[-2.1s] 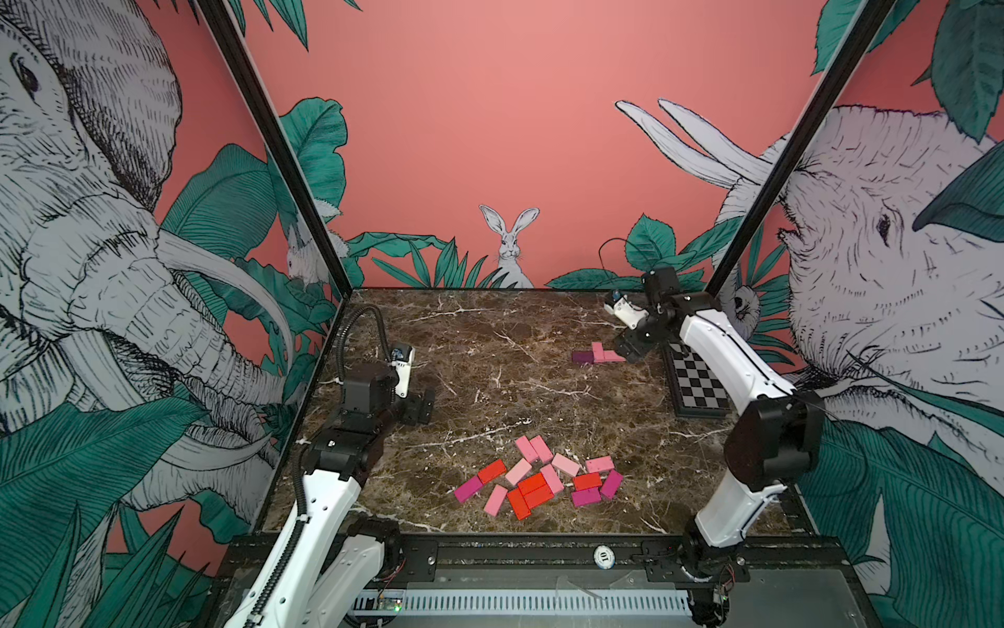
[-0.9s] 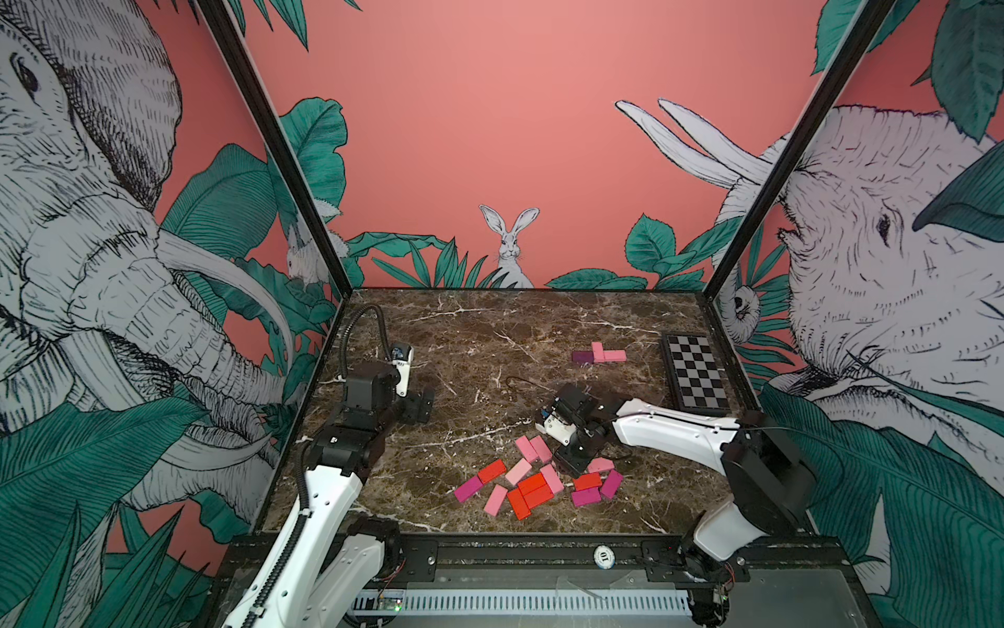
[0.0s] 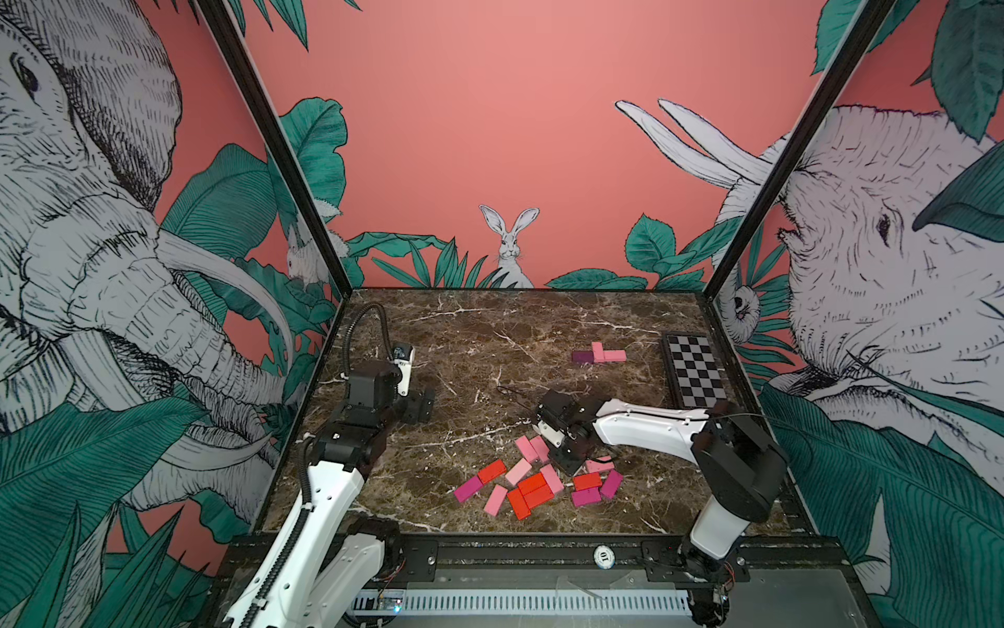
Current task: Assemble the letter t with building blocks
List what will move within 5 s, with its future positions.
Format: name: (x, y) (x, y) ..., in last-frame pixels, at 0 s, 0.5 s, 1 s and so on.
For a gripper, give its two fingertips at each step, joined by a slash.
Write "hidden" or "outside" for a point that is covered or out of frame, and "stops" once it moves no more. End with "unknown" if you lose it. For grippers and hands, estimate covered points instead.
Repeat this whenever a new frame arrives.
light pink block: (566, 463) hidden hidden (604, 371) stops
right gripper: (559, 463)/(571, 471) (563, 443)/(576, 446) (590, 408)/(604, 407) (594, 381)/(610, 380) (598, 374)/(613, 374) stops

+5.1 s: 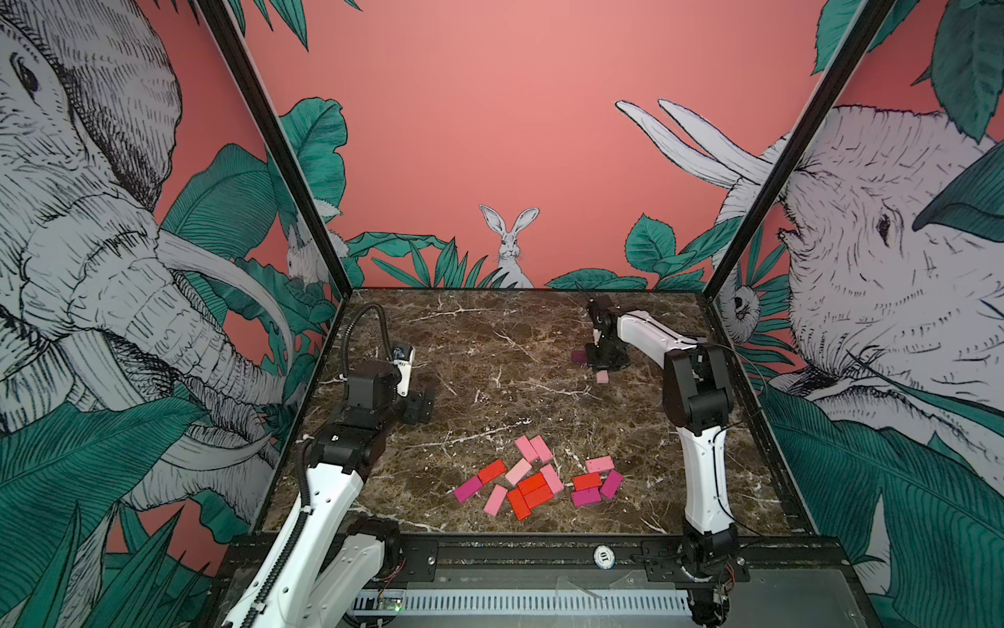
right gripper: (595, 371)/(610, 371) (595, 371)/(610, 371) (595, 371)/(610, 371) (595, 370)/(610, 370) (595, 369)/(610, 369) (595, 369)/(610, 369) (593, 369)/(611, 369) (590, 371)/(615, 371) (600, 395)/(619, 399) (604, 438)/(612, 451) (603, 453)/(607, 470)

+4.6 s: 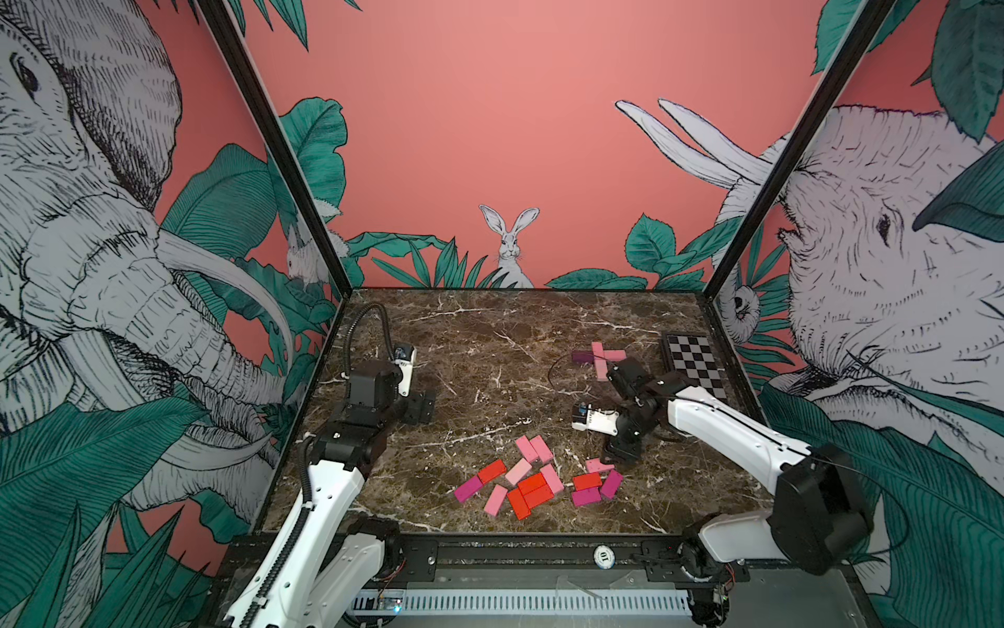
pink block: (599, 465) (599, 465) (598, 462) (595, 457) (601, 436) (608, 413) (608, 405) (606, 401) stops
right gripper: (606, 449)/(610, 465) (602, 454)/(606, 471) (600, 455)/(603, 470) (597, 450)/(600, 463) (598, 432)/(606, 438) (600, 411)/(614, 408) (599, 402)/(614, 400) (596, 398)/(612, 398) stops

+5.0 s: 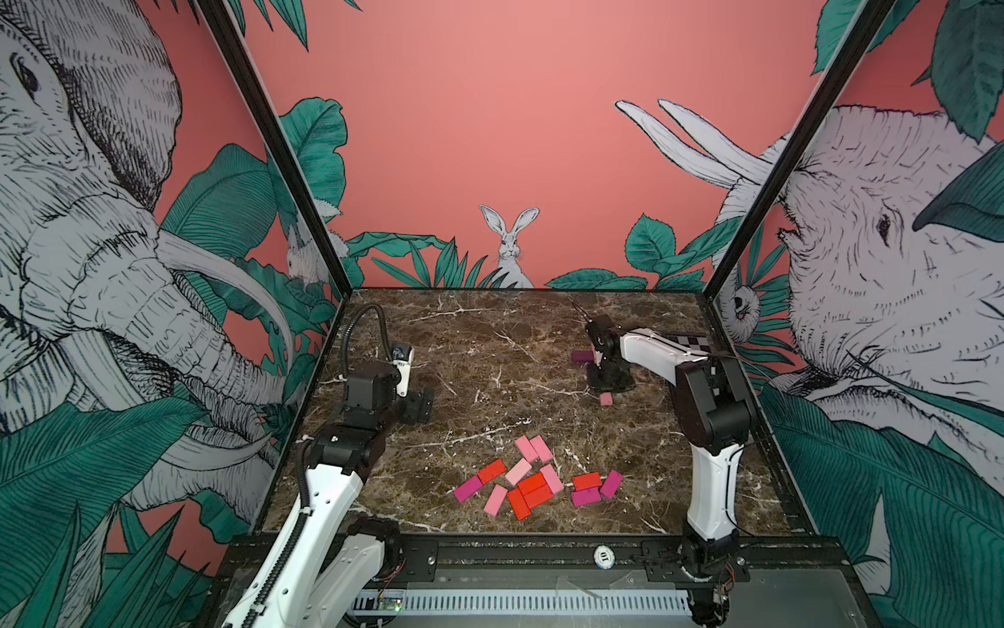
right gripper: (598, 392)/(613, 392) (598, 391)/(613, 391) (598, 391)/(613, 391) (598, 391)/(614, 391) (599, 391)/(615, 391) (599, 391)/(615, 391) (599, 391)/(615, 391) (597, 389)/(613, 389) (595, 387)/(614, 387) (595, 384)/(620, 384) (609, 422)/(633, 424)

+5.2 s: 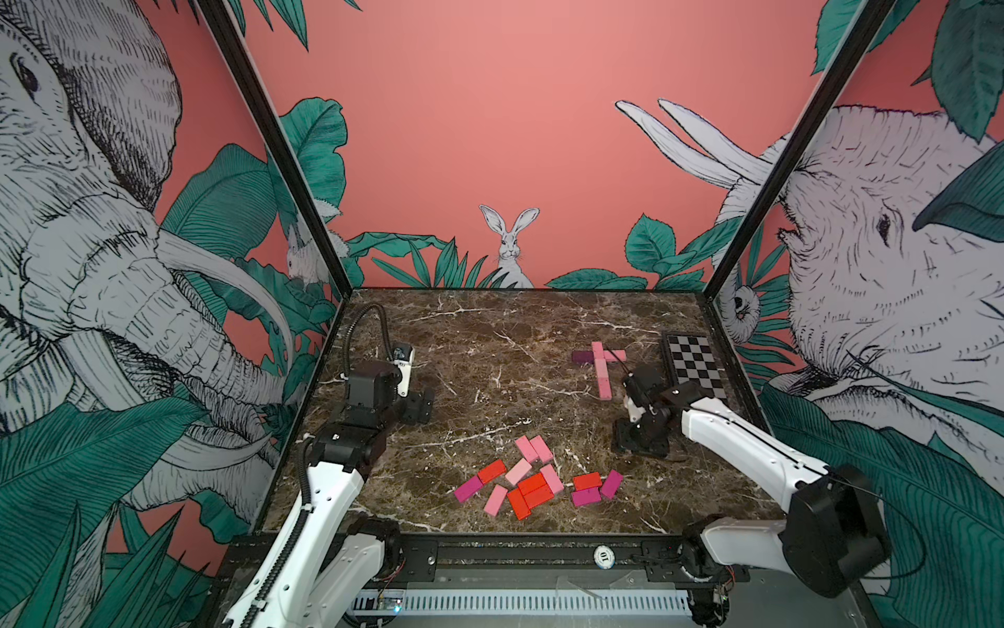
magenta block: (610, 485) (609, 488) (609, 488) (609, 488) (608, 488) (608, 488) (608, 488) (610, 487) (611, 472) hidden (620, 385)
right gripper: (615, 451)/(638, 454) (596, 479)/(621, 484) (601, 483)/(621, 486) (602, 484)/(619, 485) (602, 485)/(618, 484) (602, 488)/(618, 486) (602, 489)/(618, 486) (602, 488)/(618, 484) (603, 474)/(619, 469) (614, 428)/(628, 431) (624, 388)/(630, 401)

